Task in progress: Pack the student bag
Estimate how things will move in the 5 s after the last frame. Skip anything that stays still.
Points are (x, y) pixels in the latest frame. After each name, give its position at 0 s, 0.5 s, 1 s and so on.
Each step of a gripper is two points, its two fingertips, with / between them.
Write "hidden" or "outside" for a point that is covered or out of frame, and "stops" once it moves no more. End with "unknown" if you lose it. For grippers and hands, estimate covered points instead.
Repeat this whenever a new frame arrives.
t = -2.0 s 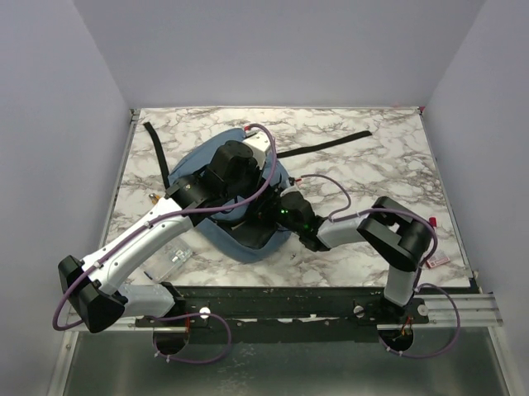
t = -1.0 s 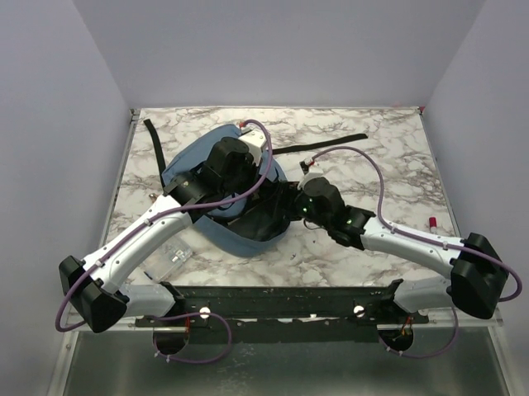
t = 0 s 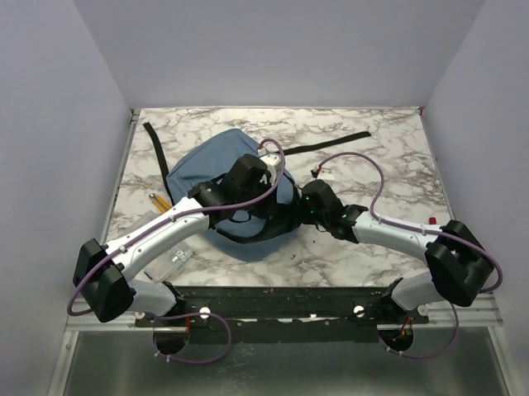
robot's left gripper: (278, 211)/(279, 211) (270, 218)/(274, 219) (237, 200)/(258, 205) (179, 189)/(205, 191) (173, 204)/(198, 204) (177, 206)/(200, 206) (178, 207)/(201, 207) (187, 213)/(210, 207) (201, 229)/(214, 216) (208, 223)/(209, 222) (205, 221)/(206, 220)
robot's right gripper: (297, 211)/(300, 211) (288, 212)/(305, 212) (288, 197)/(308, 195) (226, 212)/(240, 209) (215, 219)/(220, 218) (205, 218)/(213, 217) (209, 220)/(210, 220) (206, 229)/(206, 229) (211, 240)/(211, 240) (244, 244)/(244, 244) (262, 223)/(263, 223)

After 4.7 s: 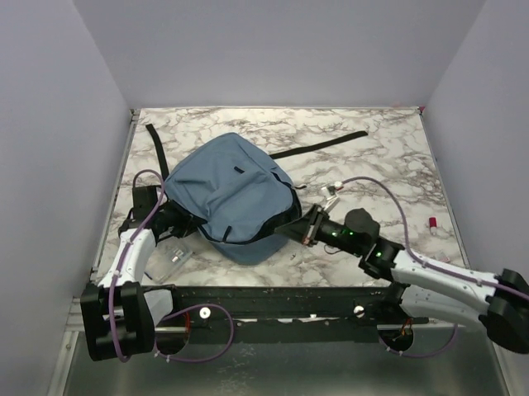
robot's left gripper: (204, 221)/(205, 220) (206, 221)/(207, 220) (208, 220)/(209, 219) (209, 220)/(209, 219) (208, 220)/(209, 219) (206, 219)/(206, 218) (206, 219)/(206, 218) (206, 219)/(206, 218) (206, 219)/(206, 218) (206, 220)/(206, 219) (205, 216)/(216, 209)
robot's right gripper: (277, 228)/(277, 228) (242, 224)/(247, 223) (226, 229)/(236, 229) (221, 236)/(225, 236) (231, 240)/(231, 240) (286, 230)/(286, 230) (262, 244)/(269, 243) (245, 249)/(254, 246) (250, 250)/(251, 250) (287, 254)/(287, 254) (291, 240)/(291, 240)

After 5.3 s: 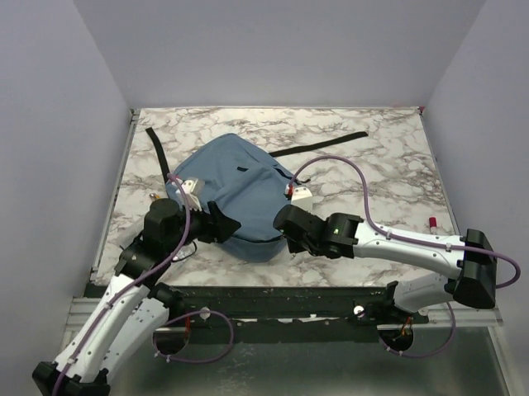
robot's left gripper: (224, 219)/(239, 222) (260, 237)/(272, 255) (271, 241)/(278, 252) (268, 242)/(268, 242) (263, 241)/(263, 241) (273, 226)/(287, 243) (290, 229)/(303, 244) (288, 234)/(288, 234) (285, 238)/(285, 238) (284, 241)/(284, 241) (282, 249)/(282, 249)
robot's right gripper: (292, 238)/(292, 238) (291, 236)/(291, 236) (291, 237)/(291, 237) (299, 231)/(299, 231) (327, 200)/(327, 200) (319, 200)/(322, 200) (316, 215)/(338, 212) (310, 227)/(322, 213) (307, 220)/(309, 215) (307, 197)/(307, 197) (312, 169)/(312, 168)

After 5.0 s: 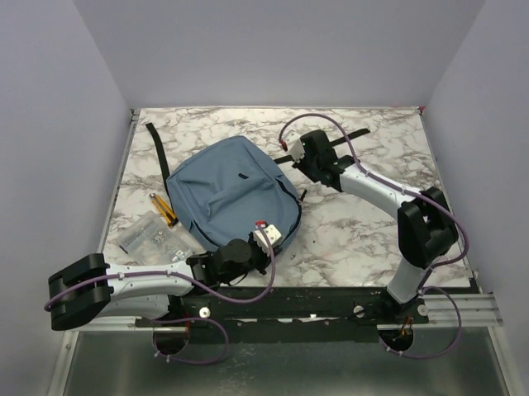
blue backpack: (234, 201) (235, 203) (235, 203) (235, 204) (239, 215) (239, 215) (240, 217) (242, 219) stops
robot's left gripper: (282, 249)/(282, 250) (276, 212)/(289, 224) (226, 176)/(242, 173) (244, 189)/(249, 188) (244, 205)/(249, 204) (246, 207)/(250, 206) (240, 204)/(247, 202) (252, 205)/(260, 203) (257, 200)/(260, 199) (253, 204)/(253, 204) (224, 209)/(224, 209)
robot's right gripper: (311, 170)/(314, 168) (310, 177)/(323, 175) (266, 202)/(275, 202) (269, 228)/(278, 228) (248, 181)/(261, 189) (253, 198)/(266, 205) (266, 207)/(266, 207) (263, 207)/(263, 207) (263, 206)/(263, 206) (261, 202)/(268, 206) (266, 202)/(266, 202)

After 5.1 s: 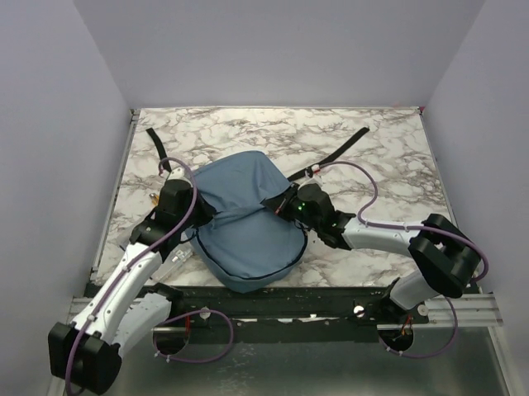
robot's left gripper: (214, 209)/(214, 209) (203, 213)/(203, 213) (213, 215)/(213, 215) (213, 201)/(228, 200) (254, 191)/(269, 197) (250, 191)/(251, 192) (249, 183)/(249, 183) (249, 185)/(249, 185) (254, 187)/(254, 187) stops
robot's right gripper: (267, 201)/(267, 201) (263, 191)/(268, 193) (252, 203)/(256, 205) (263, 212)/(263, 212) (261, 211)/(261, 211) (266, 212)/(266, 212) (271, 208)/(275, 209) (319, 169)/(342, 176) (421, 187)/(438, 209) (425, 203)/(442, 225) (423, 211)/(435, 227)

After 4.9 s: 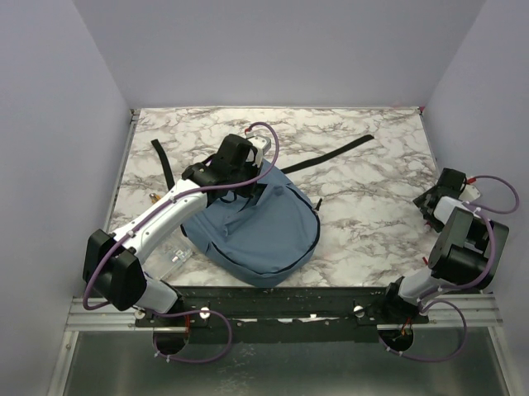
small white bottle with red cap: (432, 224) hidden hidden (280, 195) (268, 195) (255, 195) (248, 195) hidden hidden hidden hidden
robot's left gripper: (257, 189)/(257, 189) (257, 189)/(257, 189) (257, 189)/(257, 189) (255, 187)/(255, 187) (254, 187)/(254, 187) (252, 186)/(252, 186) stops
robot's right gripper: (423, 208)/(436, 225) (425, 218)/(428, 221) (357, 182)/(359, 184) (270, 197)/(271, 198) (258, 189)/(258, 191) (250, 189)/(251, 190) (244, 187)/(248, 192) (244, 191)/(244, 191) (236, 185)/(238, 188) (250, 185)/(256, 195) (282, 175)/(297, 184)

